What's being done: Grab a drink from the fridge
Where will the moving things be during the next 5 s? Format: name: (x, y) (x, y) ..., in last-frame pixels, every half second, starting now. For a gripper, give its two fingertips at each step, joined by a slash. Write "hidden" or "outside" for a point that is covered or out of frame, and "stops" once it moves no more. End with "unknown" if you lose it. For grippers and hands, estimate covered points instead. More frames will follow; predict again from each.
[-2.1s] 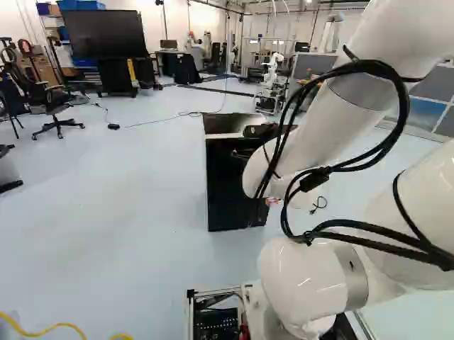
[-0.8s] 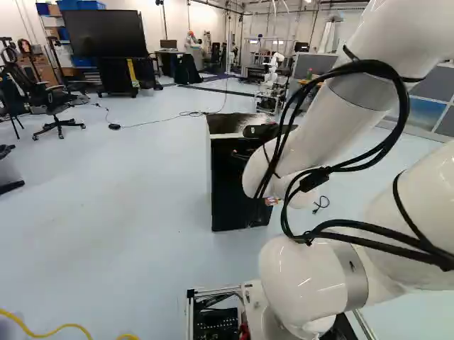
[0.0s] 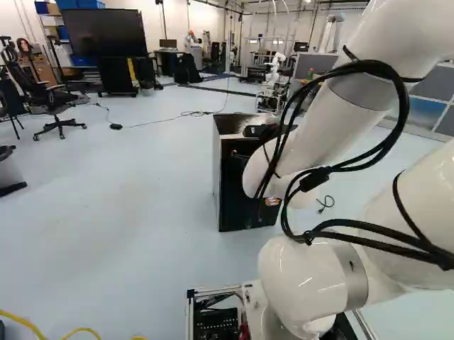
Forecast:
black mini fridge door: (253, 182) (260, 181) (268, 181) (275, 180) (280, 180) stops
robot gripper: (233, 152)/(264, 151) (233, 152)/(264, 151) (233, 152)/(264, 151) (233, 152)/(264, 151) (233, 152)/(264, 151) (233, 152)/(264, 151) (233, 150)/(263, 149) (234, 144)/(263, 147) (239, 141)/(264, 147) (245, 140)/(266, 149) (251, 142)/(270, 151)

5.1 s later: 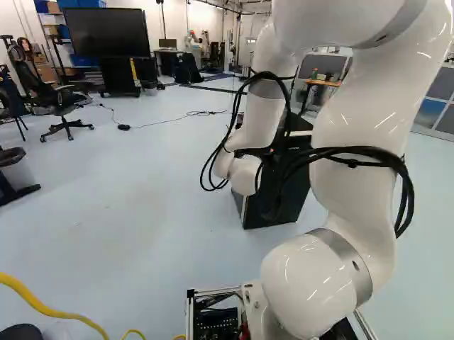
robot gripper: (253, 142)/(271, 152) (257, 144)/(273, 153) (258, 144)/(273, 154) (257, 144)/(272, 154) (256, 143)/(270, 152) (257, 142)/(271, 150) (260, 141)/(273, 150) (263, 141)/(275, 150) (267, 142)/(278, 149) (271, 144)/(281, 150) (277, 147)/(284, 151)

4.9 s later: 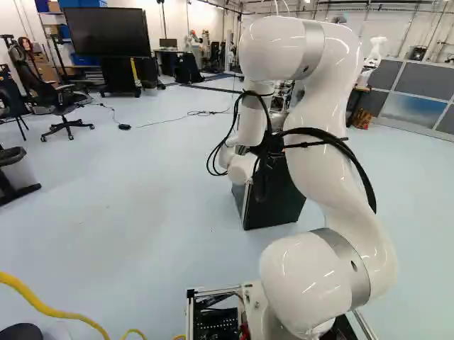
black mini fridge door: (282, 181) (286, 187) (291, 192) (295, 194) (300, 197) (304, 199) (309, 200) (314, 202) (319, 202) (324, 203) (329, 203)
robot gripper: (276, 146)/(283, 150) (283, 152)/(289, 155) (292, 158)/(298, 161) (304, 163)/(310, 167) (316, 168)/(321, 172) (327, 173)/(333, 176) (338, 176)/(344, 180) (349, 180)/(355, 183) (360, 182)/(365, 186) (371, 184)/(376, 188) (382, 187)/(386, 190)

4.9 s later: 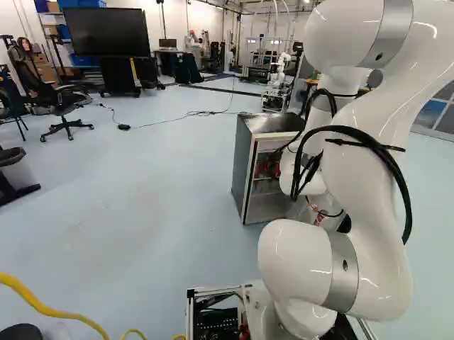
black mini fridge door: (328, 203) (334, 202) (340, 202) (346, 201) (351, 199) stops
robot gripper: (379, 186)/(384, 190) (390, 189)/(394, 192) (400, 191)/(404, 194) (409, 192)/(413, 195) (417, 192)/(420, 195) (420, 191)/(423, 195) (404, 181)/(411, 189) (379, 171)/(391, 182) (349, 164)/(367, 174) (316, 160)/(340, 164) (289, 163)/(317, 161)

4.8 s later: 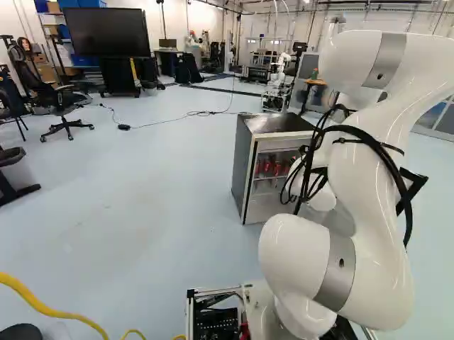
robot gripper: (297, 161)/(324, 160) (278, 166)/(305, 162) (270, 169)/(296, 166) (267, 172)/(293, 169) (266, 174)/(291, 172) (266, 175)/(289, 174) stops

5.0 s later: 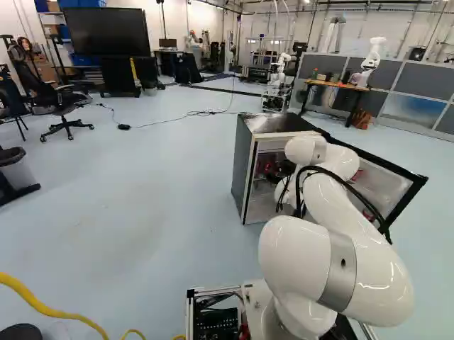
red drink can: (277, 169) (276, 169) (276, 169) (276, 168) (277, 167) (279, 166) (281, 166) (285, 165) (287, 164) (289, 163) (291, 161)
robot gripper: (266, 174)/(286, 174) (267, 173)/(284, 172) (269, 172)/(282, 171) (270, 170)/(281, 170) (272, 169)/(282, 169) (274, 168)/(284, 168) (276, 168)/(287, 168) (279, 167)/(290, 167) (281, 166)/(293, 166) (283, 165)/(295, 165) (285, 162)/(297, 162)

